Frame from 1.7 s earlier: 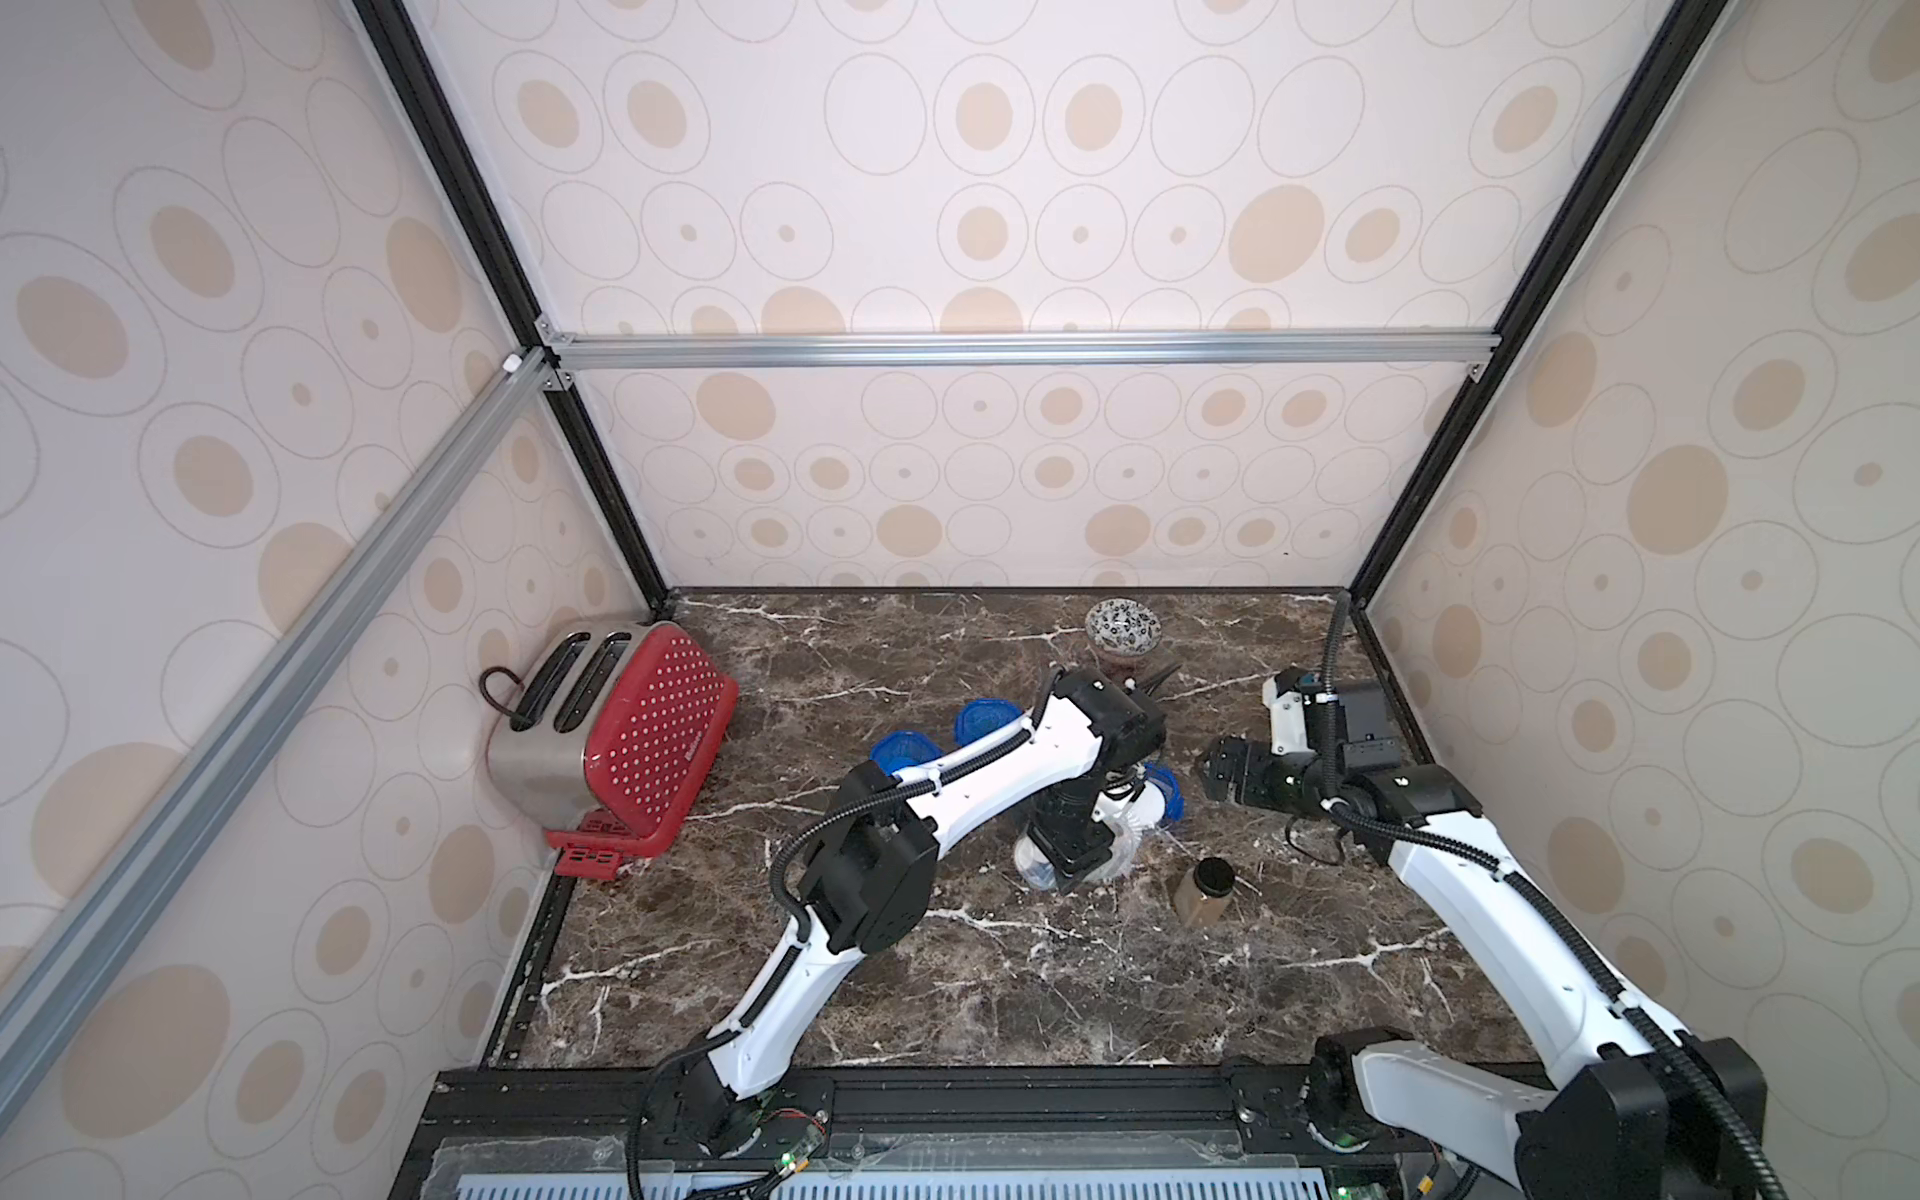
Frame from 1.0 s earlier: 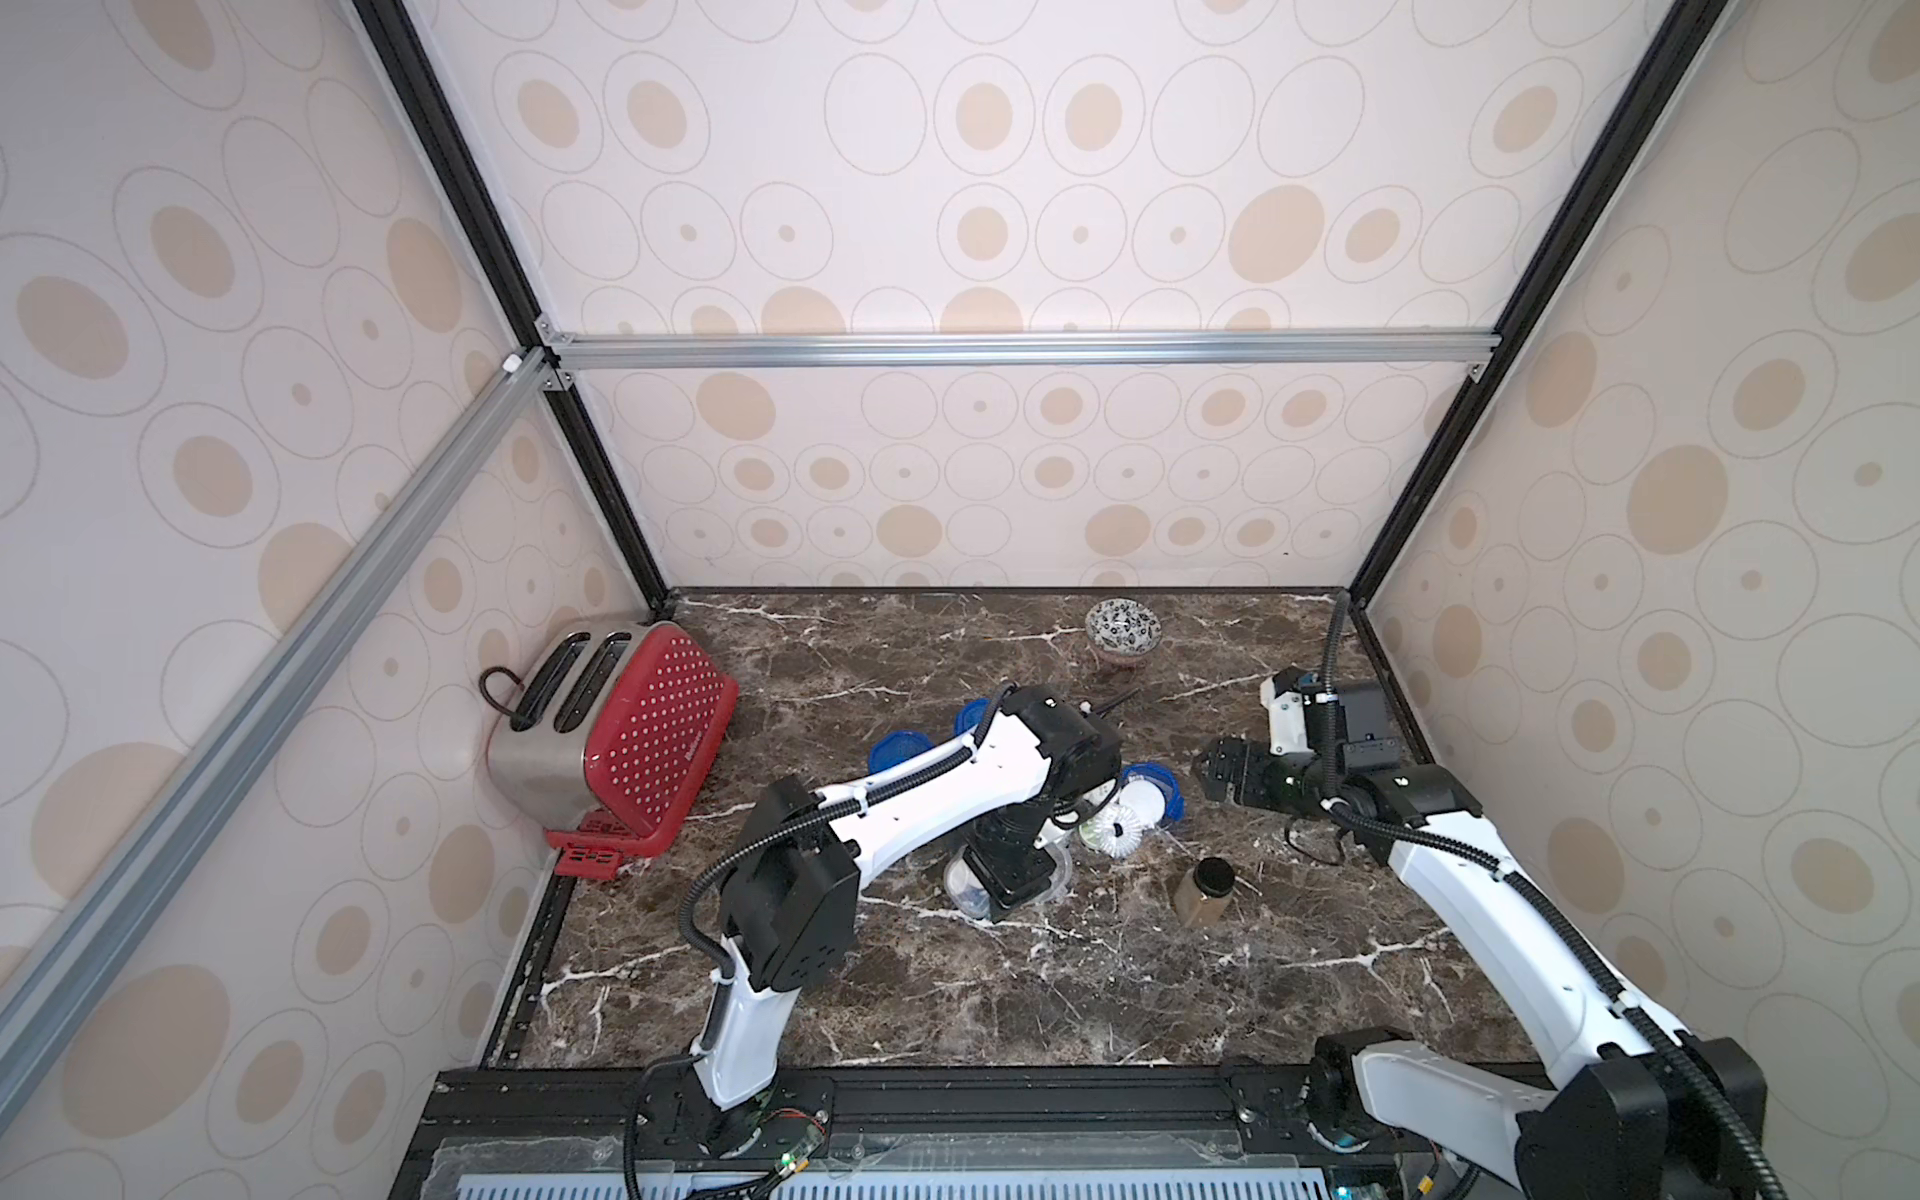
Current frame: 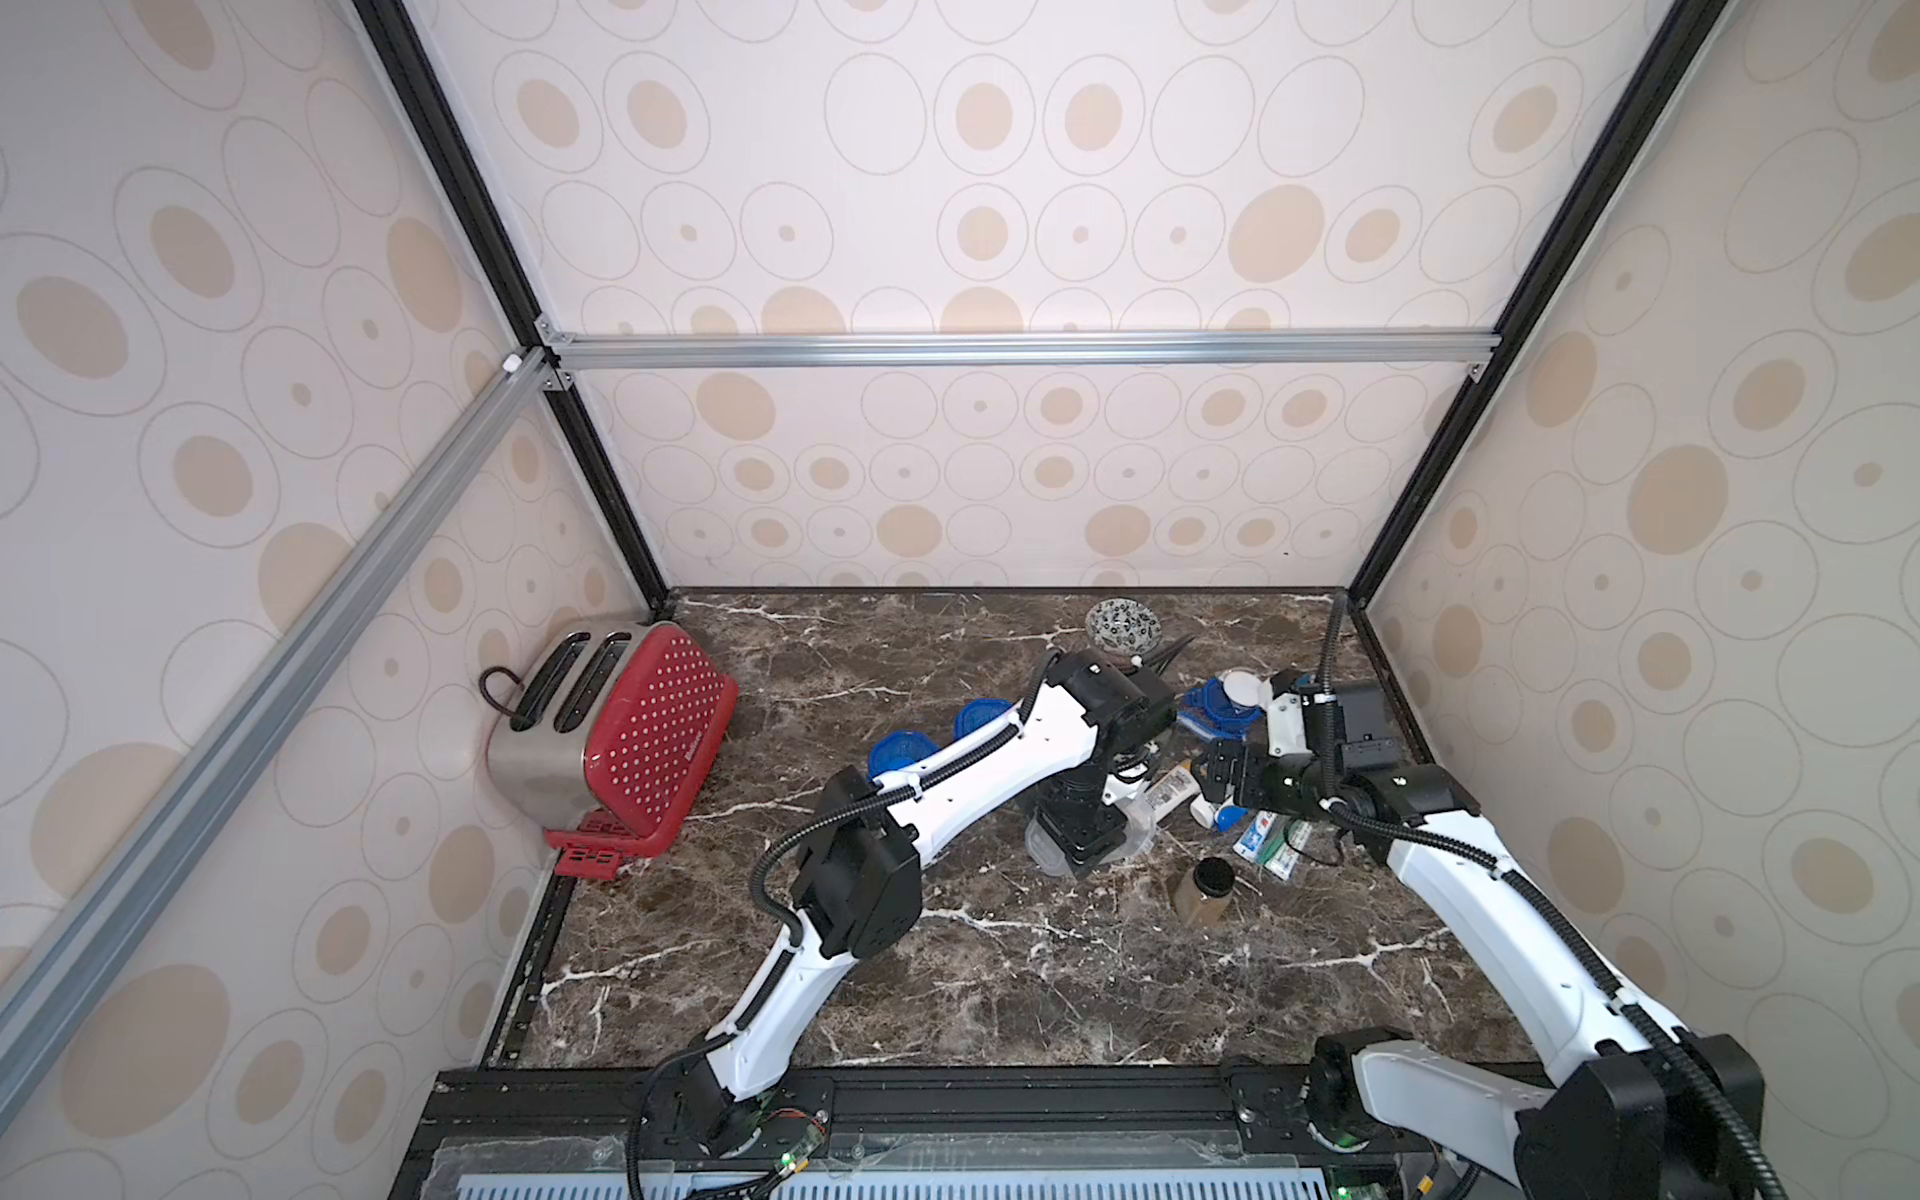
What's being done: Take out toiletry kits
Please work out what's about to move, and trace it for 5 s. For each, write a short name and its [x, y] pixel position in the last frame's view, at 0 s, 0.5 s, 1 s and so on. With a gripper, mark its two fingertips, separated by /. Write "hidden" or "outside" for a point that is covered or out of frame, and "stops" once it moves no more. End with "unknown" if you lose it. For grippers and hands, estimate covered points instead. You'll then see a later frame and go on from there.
empty clear plastic container: [1086, 834] [1129, 783] [1146, 757] stops
clear container of toiletries: [987, 759] [987, 759] [987, 759] [987, 759] [987, 759] [987, 759] [987, 759] [987, 759] [987, 759] [991, 763] [1016, 804]
blue clip lid: [987, 726] [987, 726] [987, 726] [987, 726] hidden hidden hidden [987, 726] [987, 726] [993, 730] [1019, 771]
robot's left gripper: [1045, 837]/[1081, 874] [1093, 785]/[1133, 817] [1114, 768]/[1152, 792] [1113, 756]/[1172, 790] [1036, 664]/[1112, 703] [763, 747]/[860, 763] [657, 818]/[761, 819] [664, 816]/[767, 819] [670, 814]/[772, 818] [672, 814]/[774, 819] [691, 813]/[791, 821]
robot's right gripper: [1195, 766]/[1262, 778] [1215, 758]/[1287, 771] [1227, 762]/[1302, 776] [1226, 763]/[1300, 777] [1206, 766]/[1271, 775] [1060, 757]/[1119, 727] [976, 716]/[1025, 675] [957, 738]/[1002, 695] [959, 750]/[1002, 704] [960, 745]/[1001, 705] [993, 785]/[1037, 742]

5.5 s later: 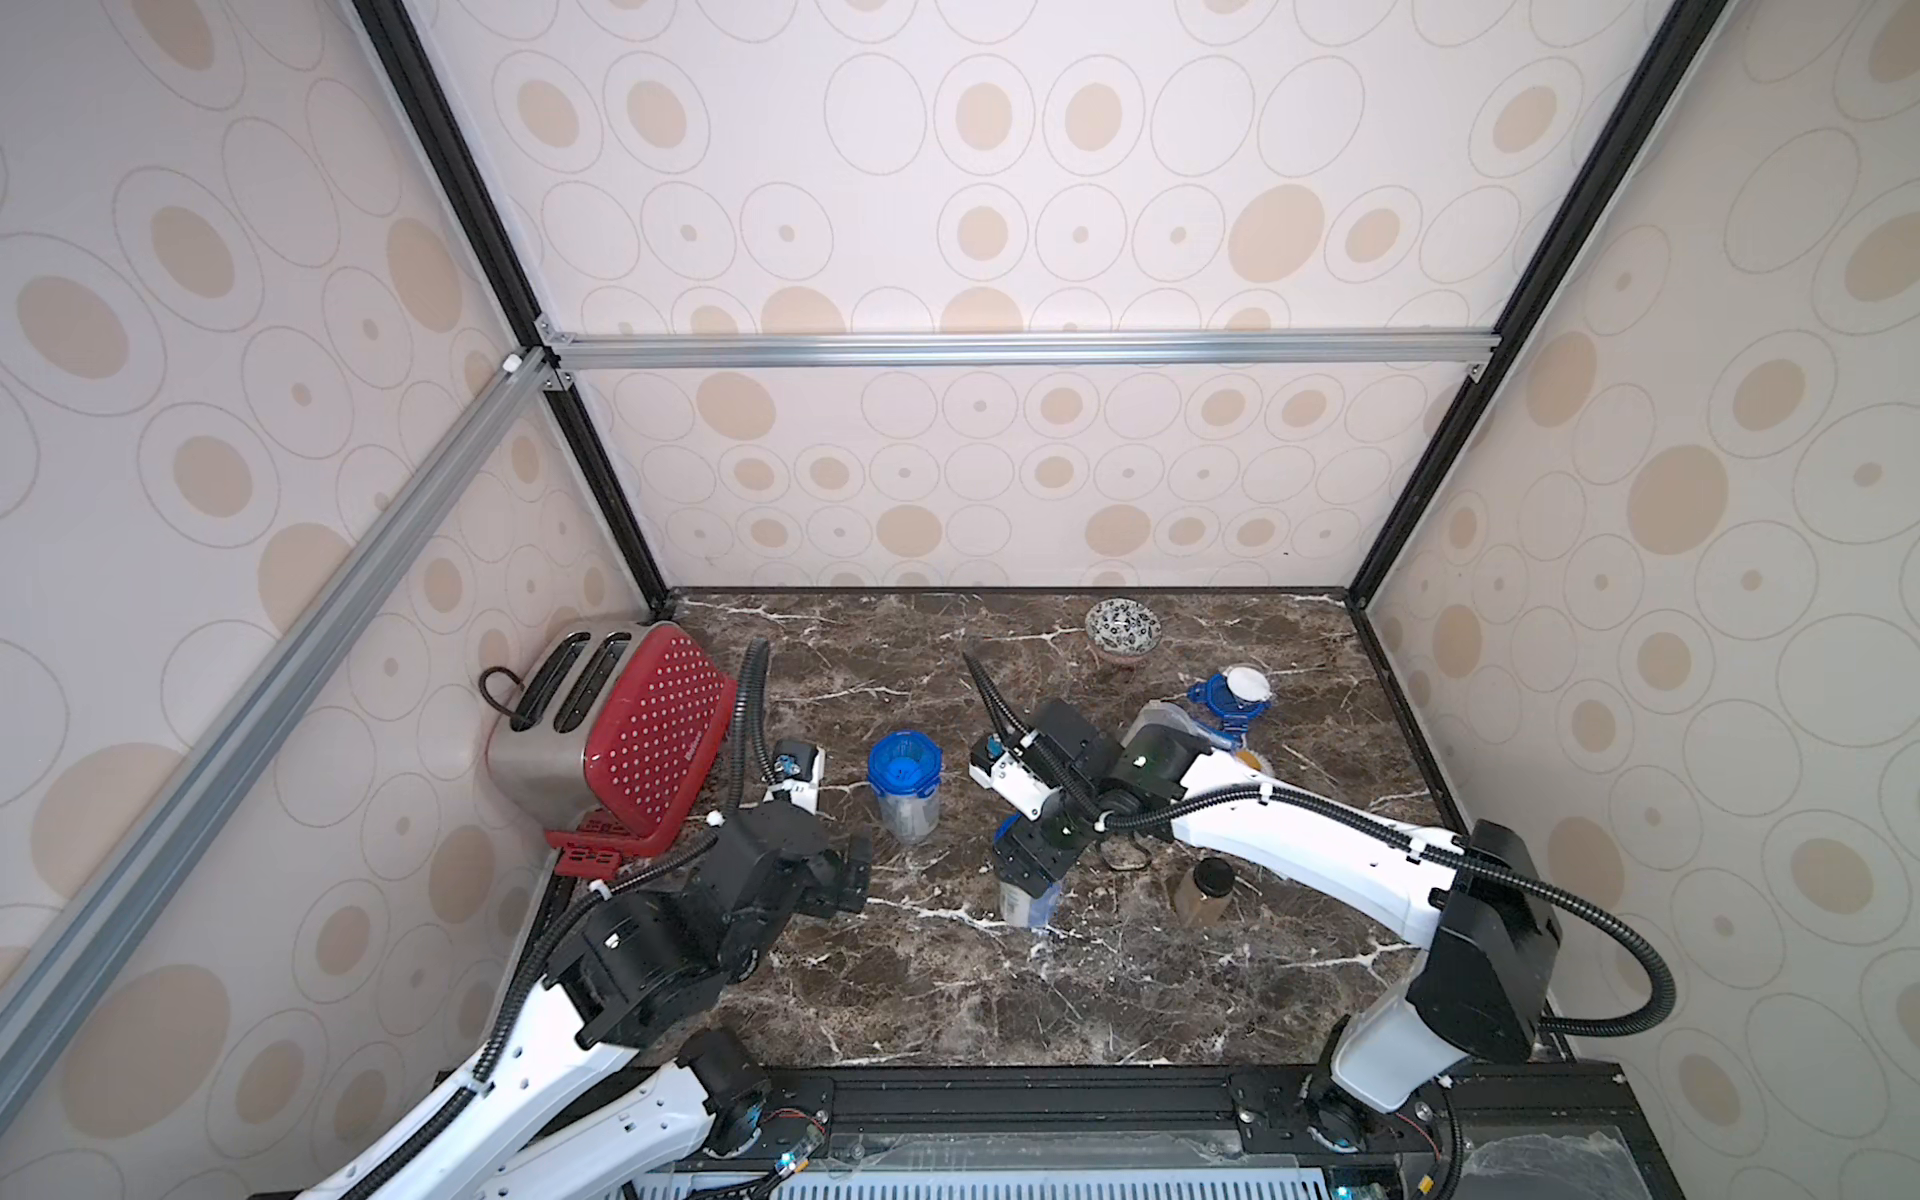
robot's left gripper: [778, 819]/[867, 832] [816, 811]/[899, 821] [896, 812]/[958, 823] [1046, 820]/[1055, 821] stops
robot's right gripper: [1001, 870]/[1043, 819] [984, 861]/[1033, 806] [1018, 816]/[1074, 763] [1088, 833]/[1141, 803] [1083, 843]/[1130, 815] [1079, 845]/[1124, 817] [1064, 868]/[1097, 845] [1045, 870]/[1071, 849] [1024, 896]/[1048, 877] [1018, 903]/[1040, 886] [1014, 903]/[1030, 887]

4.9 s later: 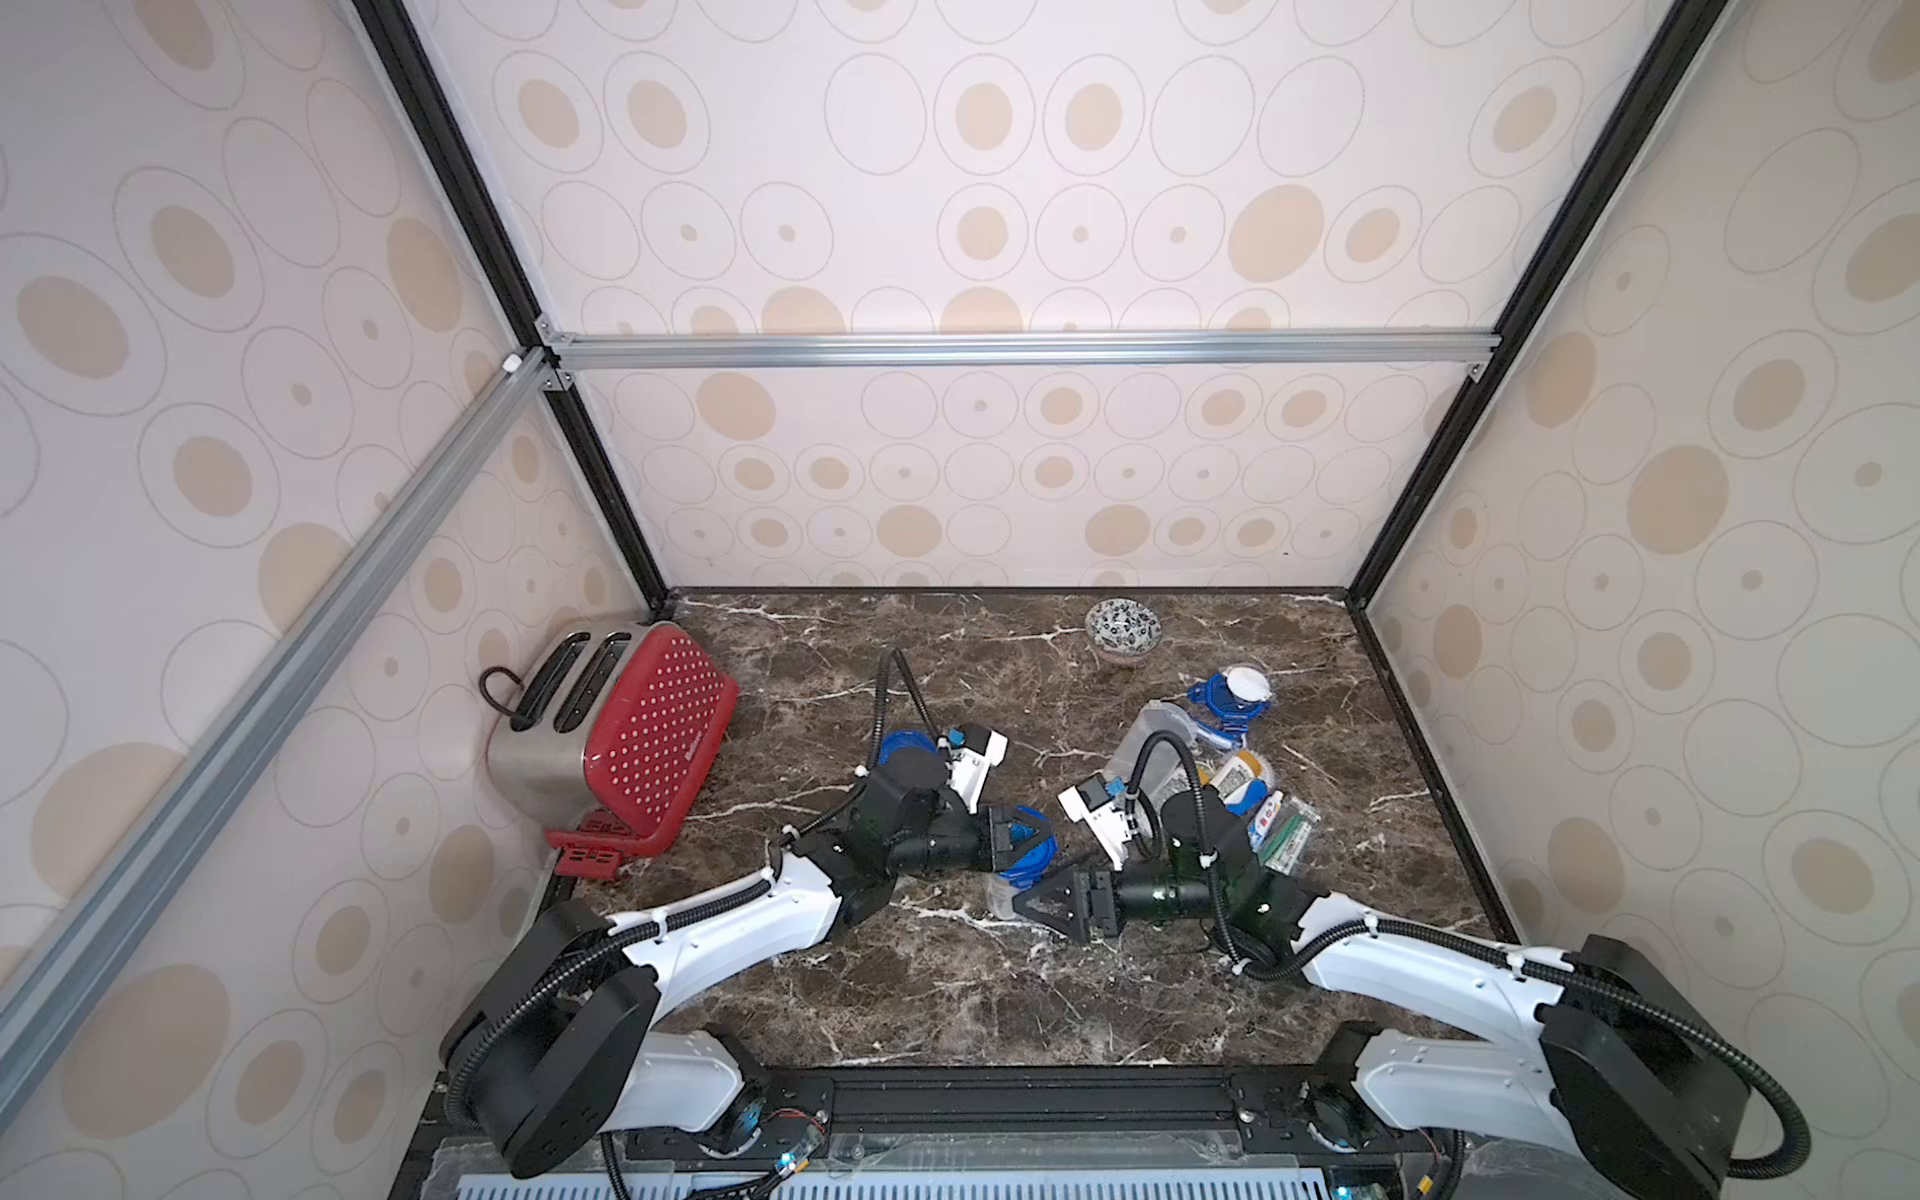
robot's left gripper: [1047, 830]/[1047, 830] [1047, 830]/[1047, 830] [1046, 827]/[1046, 827] [1050, 827]/[1050, 827] [1050, 825]/[1050, 825] [1050, 824]/[1050, 824] [1035, 782]/[1060, 783] [958, 827]/[987, 829] [972, 842]/[993, 843] [974, 842]/[994, 842] [979, 815]/[994, 816]
robot's right gripper: [1015, 903]/[1032, 887] [1016, 910]/[1030, 888] [1014, 922]/[1022, 892] [1020, 930]/[1026, 892] [1022, 942]/[1023, 898] [1025, 958]/[1018, 902] [1032, 950]/[1033, 889] [1046, 887]/[1073, 851] [1029, 893]/[1049, 863] [1023, 916]/[1038, 885] [1022, 922]/[1038, 886]

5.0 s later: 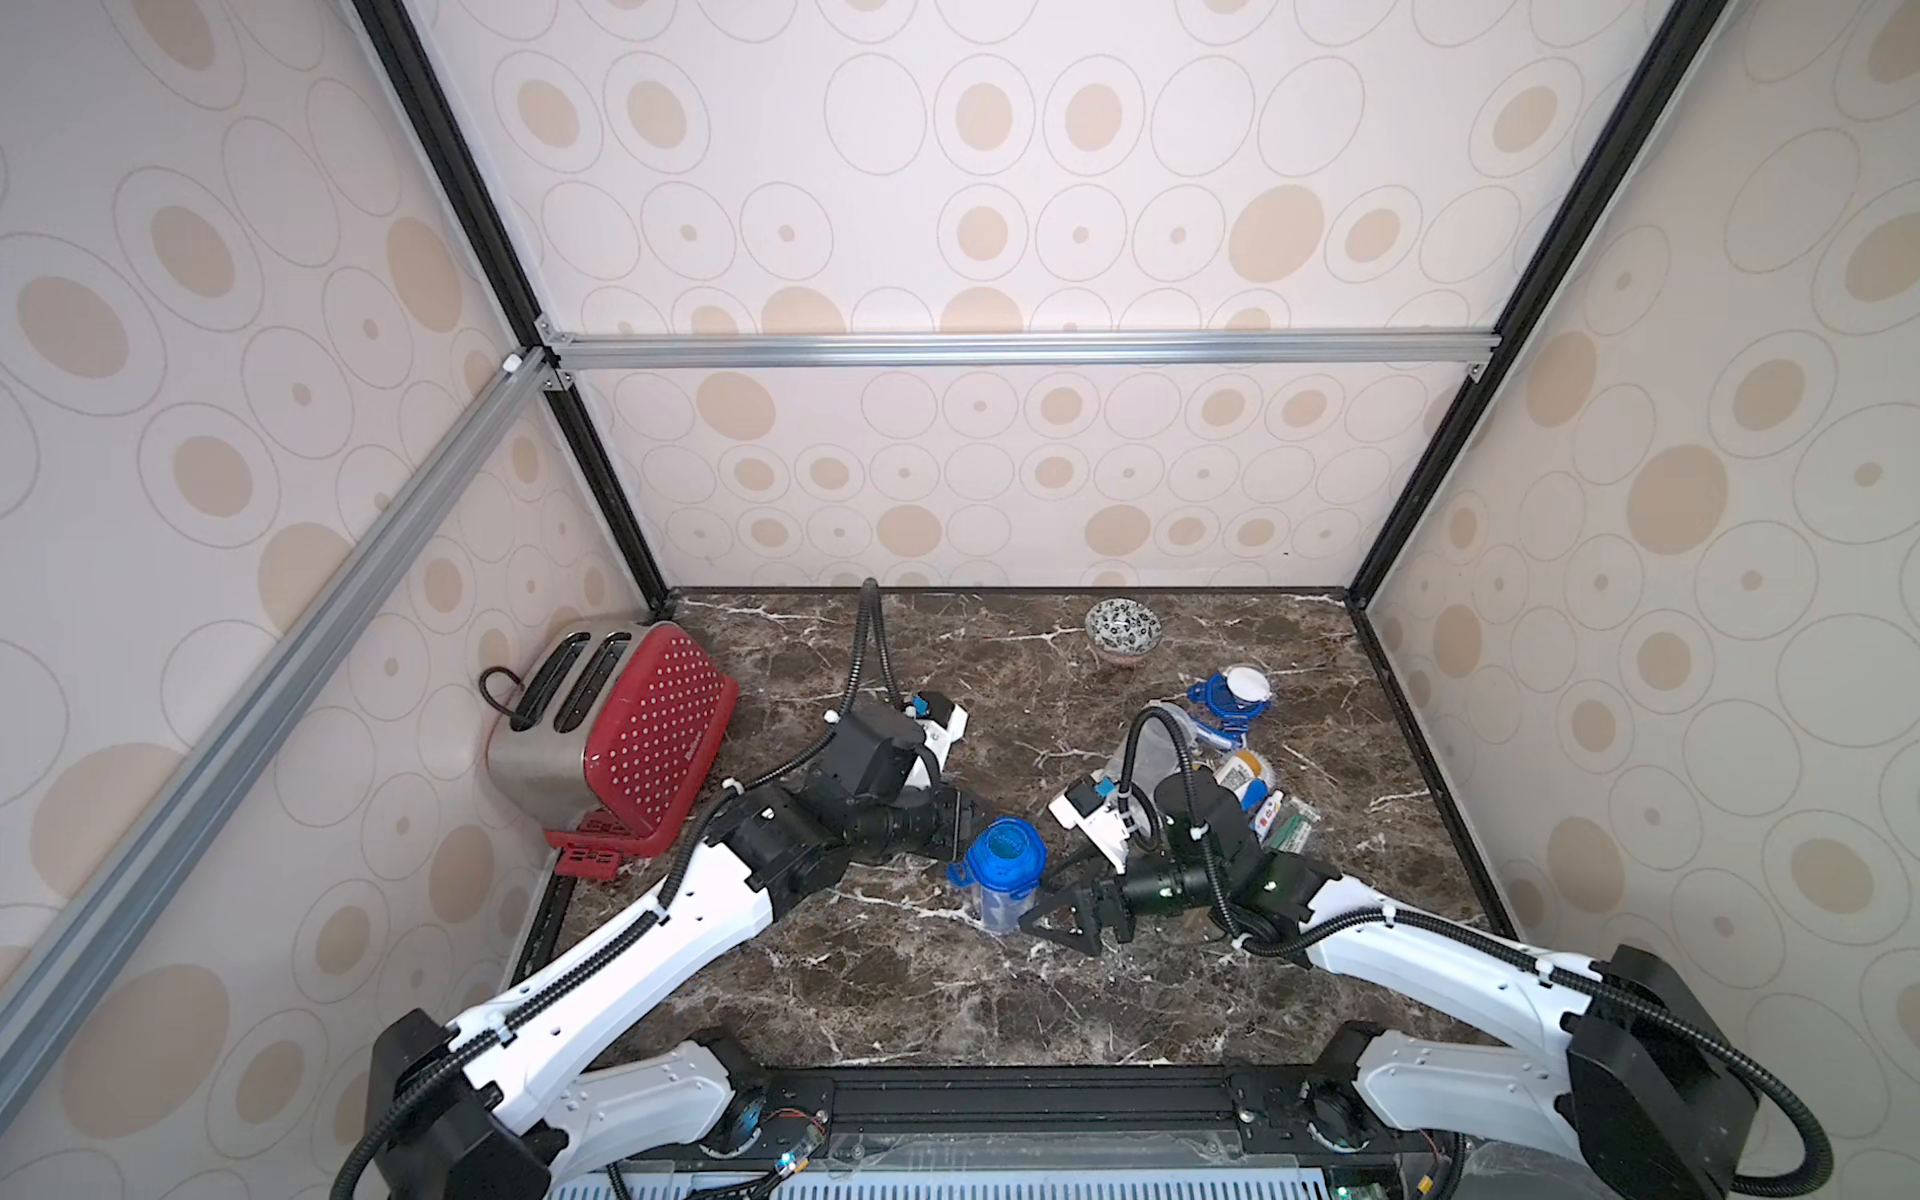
robot's left gripper: [979, 815]/[994, 816] [1033, 841]/[1034, 841] [1040, 843]/[1040, 843] [1042, 842]/[1042, 842] [1040, 842]/[1040, 842] [1039, 838]/[1039, 838] [1033, 835]/[1038, 835] [966, 805]/[998, 807] [957, 849]/[988, 850] [971, 849]/[998, 850] [969, 838]/[998, 840]
robot's right gripper: [1022, 922]/[1038, 886] [1027, 927]/[1044, 890] [1022, 927]/[1037, 891] [1012, 934]/[1024, 899] [1004, 932]/[1014, 899] [997, 934]/[1000, 898] [1001, 946]/[1003, 901] [1023, 939]/[1039, 889] [1021, 878]/[1053, 836] [1015, 888]/[1042, 850] [1011, 923]/[1031, 883]

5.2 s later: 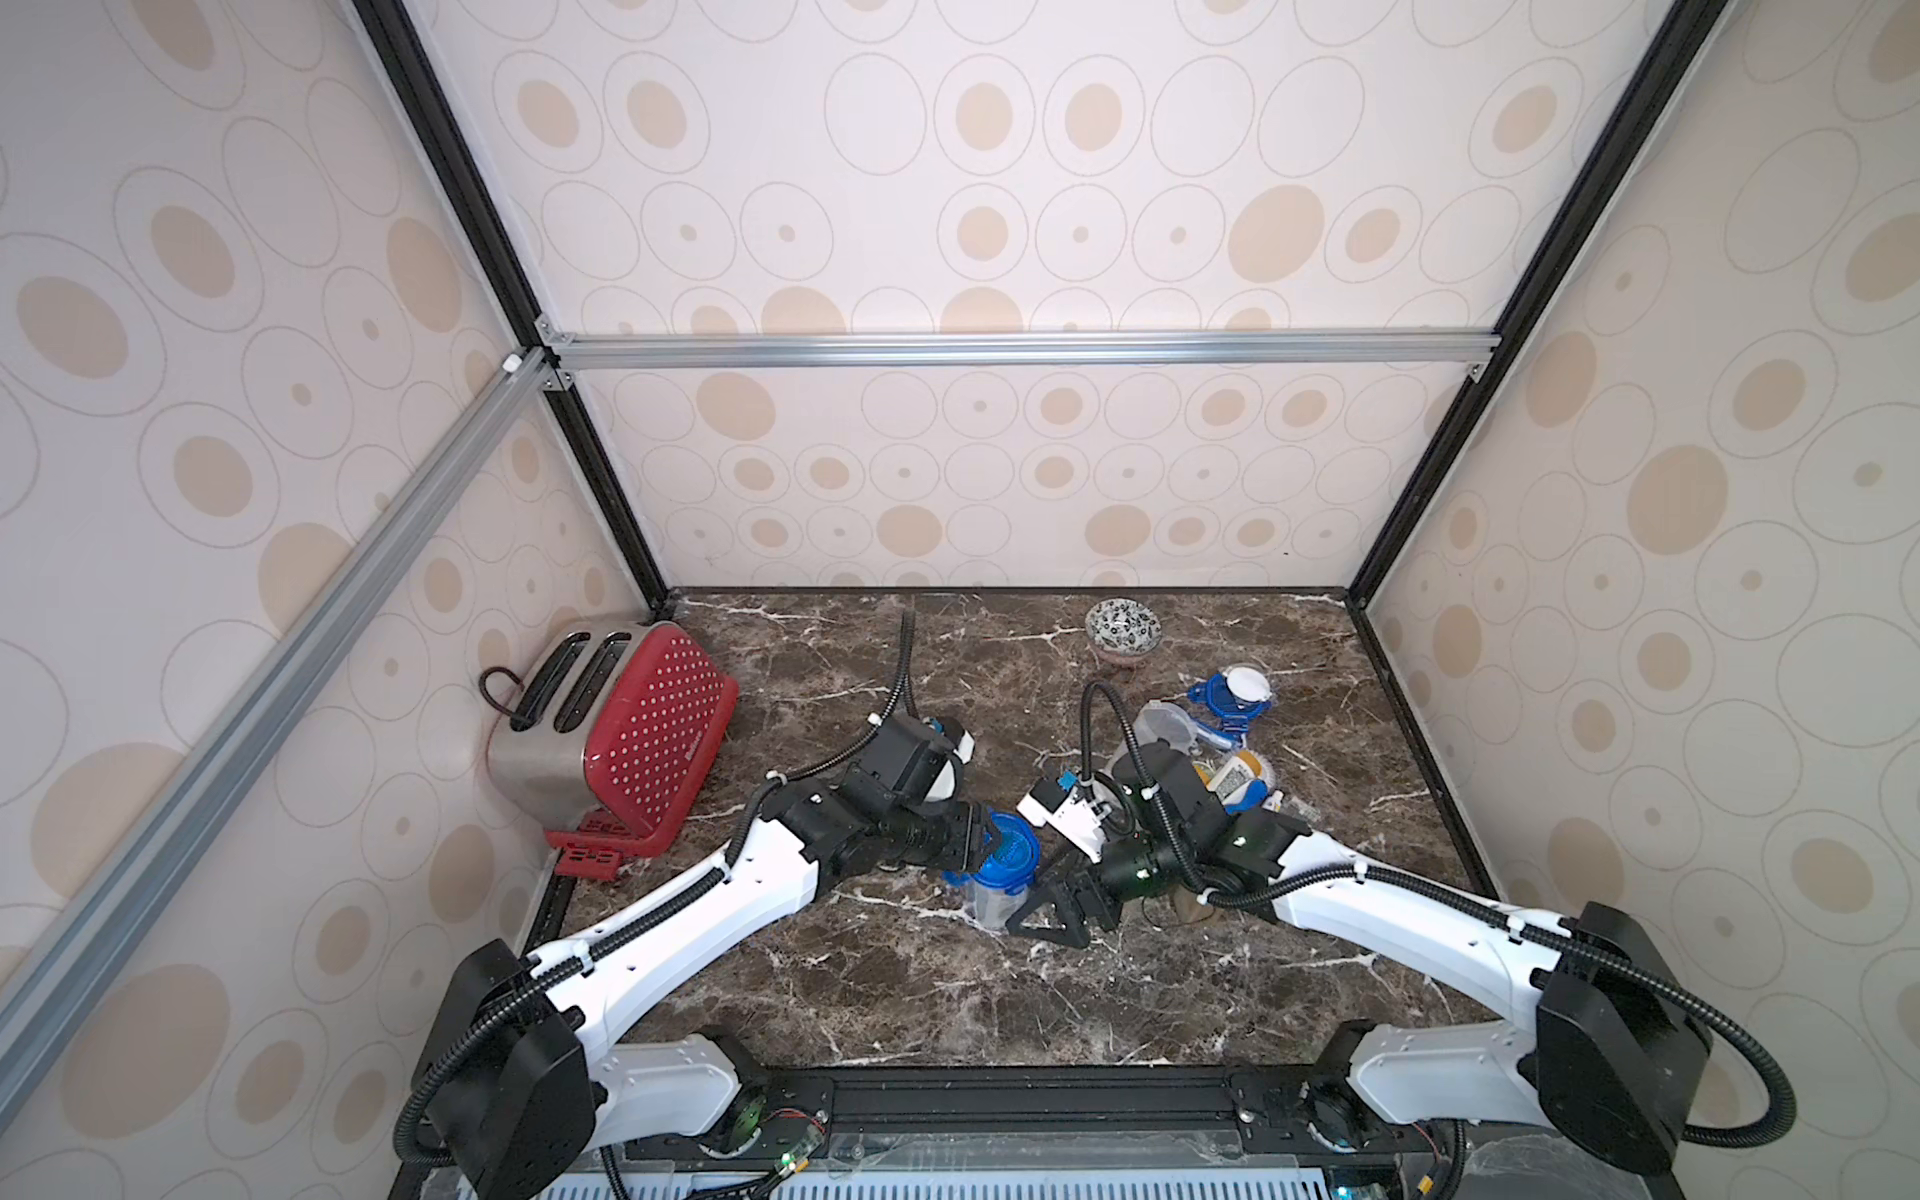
robot's left gripper: [965, 837]/[997, 839] [940, 809]/[977, 814] [1018, 832]/[1031, 832] [1037, 840]/[1037, 840] [1035, 842]/[1035, 842] [1033, 843]/[1033, 843] [1031, 844]/[1031, 844] [1031, 845]/[1031, 845] [1025, 846]/[1025, 846] [981, 813]/[1018, 817] [939, 846]/[990, 849]
robot's right gripper: [1010, 926]/[1029, 887] [1006, 930]/[1021, 895] [1011, 936]/[1026, 899] [1013, 940]/[1028, 902] [1008, 937]/[1023, 902] [995, 941]/[1011, 904] [995, 938]/[1009, 902] [992, 944]/[1002, 907] [996, 967]/[996, 919] [1018, 973]/[1024, 917] [1036, 908]/[1065, 861]

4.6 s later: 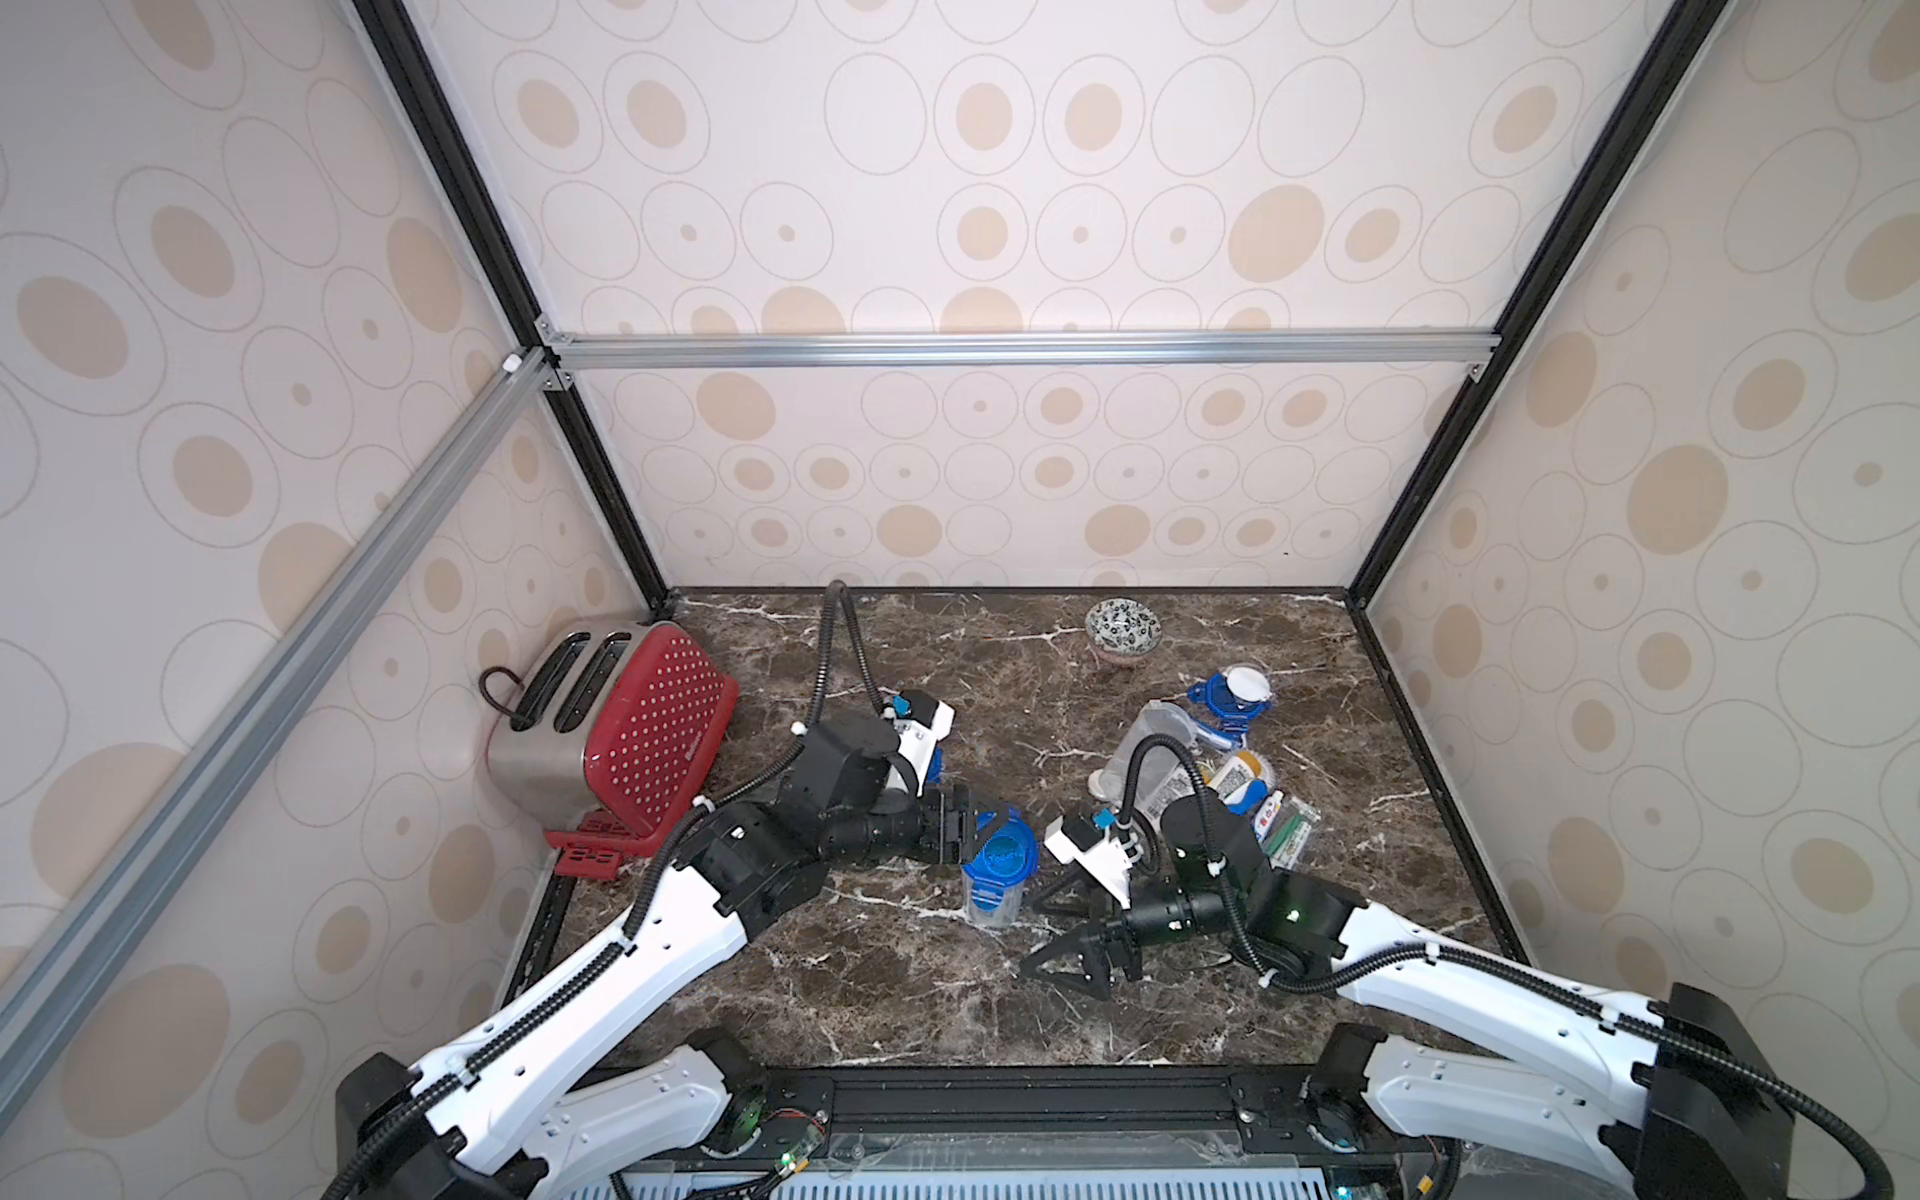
blue clip lid: [999, 852] [1000, 850] [1001, 848] [1002, 846] [1026, 897] [1158, 1026] stops
robot's left gripper: [961, 809]/[1004, 814] [940, 849]/[992, 851] [946, 850]/[997, 851] [952, 840]/[998, 840] [970, 831]/[976, 831] [969, 826]/[973, 826] [896, 804]/[945, 806] [847, 815]/[907, 817] [855, 822]/[915, 825] [911, 820]/[976, 839] [945, 853]/[1007, 887]
robot's right gripper: [1023, 964]/[1032, 907] [1032, 905]/[1064, 857] [1009, 882]/[1045, 843] [1006, 874]/[1037, 843] [1005, 874]/[1035, 843] [1032, 868]/[1070, 840] [1027, 928]/[1063, 870] [975, 897]/[1009, 835] [966, 871]/[999, 828] [995, 822]/[1032, 801] [994, 823]/[1029, 812]

